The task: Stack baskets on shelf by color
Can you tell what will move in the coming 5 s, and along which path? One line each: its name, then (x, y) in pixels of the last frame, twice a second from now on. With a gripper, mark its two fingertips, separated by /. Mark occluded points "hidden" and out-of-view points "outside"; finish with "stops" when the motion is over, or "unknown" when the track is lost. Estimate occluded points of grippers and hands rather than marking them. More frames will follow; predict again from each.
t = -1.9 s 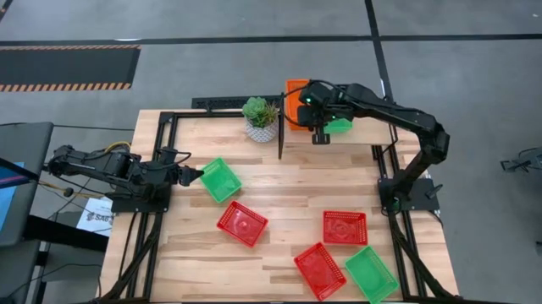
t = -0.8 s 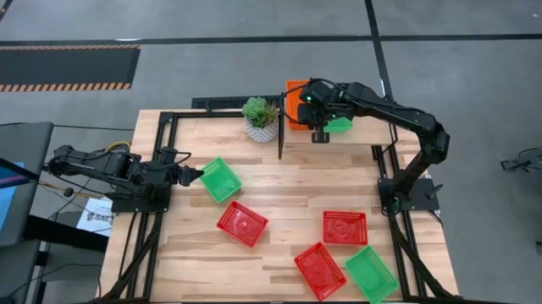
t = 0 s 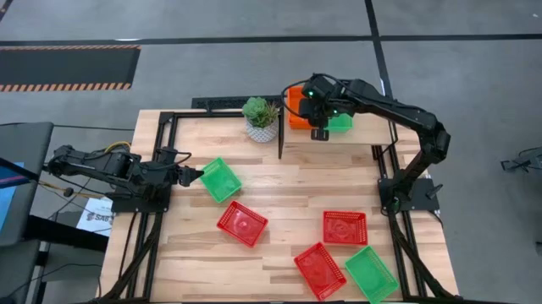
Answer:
green plastic basket: (371, 274) (371, 274) (371, 274) (371, 274) (371, 274) (371, 274) (374, 275) (379, 276) (359, 244) (346, 134) (349, 89)
robot's right gripper: (308, 121)/(309, 112) (315, 126)/(319, 113) (330, 180)/(338, 170) (348, 260)/(357, 250) outside outside/(385, 293) outside/(379, 289) outside/(379, 302) (365, 291)/(365, 290) (351, 141)/(352, 140) (344, 112)/(344, 111)

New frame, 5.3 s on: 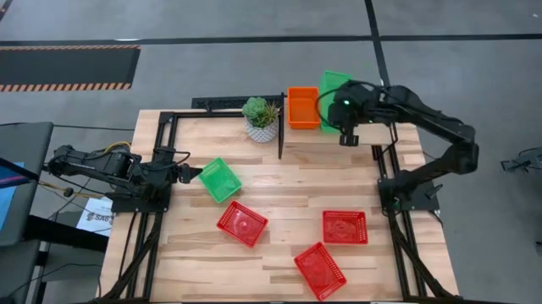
robot's right gripper: (336, 117)/(336, 116) (335, 121)/(335, 120) (338, 123)/(338, 122) (336, 122)/(336, 120) (336, 123)/(336, 120) (335, 122)/(335, 118) (337, 125)/(337, 119) (332, 111)/(333, 105) (274, 147)/(274, 141) (240, 184)/(237, 175) (234, 194)/(229, 183)

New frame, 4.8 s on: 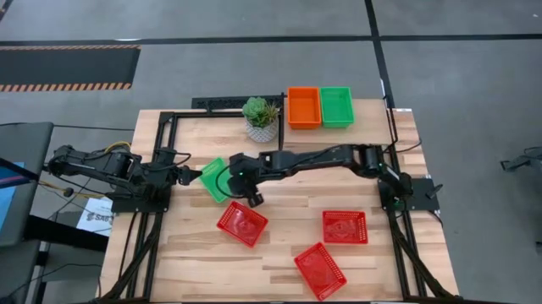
green plastic basket: (219, 180) (219, 180) (229, 178) (269, 144) (309, 109) (350, 74) (342, 85) (341, 93) (338, 99) (336, 103) (336, 107)
robot's right gripper: (236, 191)/(231, 181) (237, 197)/(232, 188) (240, 193)/(240, 192) (244, 180)/(244, 180) (307, 120)/(307, 120) (348, 100)/(348, 99) (339, 110)/(339, 110) (344, 114)/(344, 113) (342, 118)/(342, 117) (340, 120)/(340, 120) (341, 123)/(341, 122)

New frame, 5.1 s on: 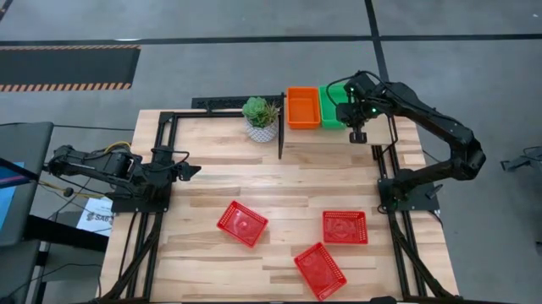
red plastic basket: (345, 228) (345, 228) (345, 228) (345, 228) (345, 228) (345, 228) (344, 227) (339, 225) (323, 225) (308, 216) (304, 214)
red plastic basket: (320, 271) (320, 271) (320, 271) (320, 271) (320, 271) (320, 271) (320, 271) (320, 271) (322, 281) stops
robot's right gripper: (342, 123)/(341, 121) (341, 125)/(342, 115) (354, 130)/(359, 120) (367, 188)/(375, 181) (366, 237)/(369, 226) (377, 238)/(373, 226) (368, 242)/(363, 231) (357, 243)/(353, 234) (344, 238)/(344, 236) (324, 229)/(323, 225) (332, 224)/(324, 213)

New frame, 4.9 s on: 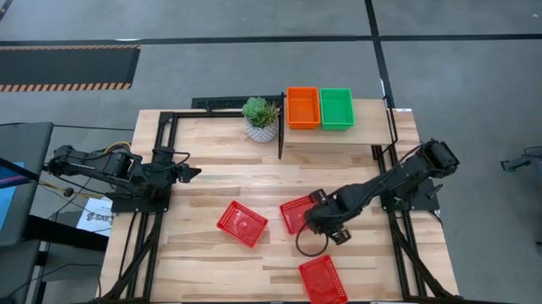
red plastic basket: (304, 214) (304, 214) (303, 214) (304, 202) (310, 200) (319, 202) (334, 160) (362, 110) (378, 96) (380, 98) (376, 105)
robot's right gripper: (325, 227)/(319, 216) (332, 212)/(321, 205) (327, 211)/(316, 204) (323, 212)/(320, 210) (323, 216)/(323, 216) (333, 213)/(333, 213) (351, 167)/(351, 167) (376, 120)/(376, 120) (389, 107)/(389, 107) (384, 112)/(384, 112) (379, 113)/(379, 113)

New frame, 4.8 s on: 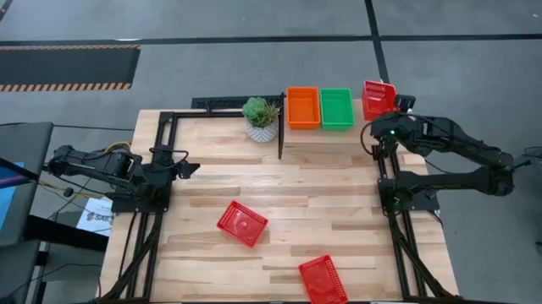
red plastic basket: (379, 101) (372, 111) stops
robot's right gripper: (382, 114)/(383, 114) (377, 118)/(377, 118) (374, 123)/(374, 122) (376, 128)/(376, 126) (373, 130)/(374, 126) (373, 125)/(377, 114) (356, 153)/(360, 142) (351, 234)/(349, 221) (352, 291)/(349, 277) outside/(342, 295) outside/(342, 300)

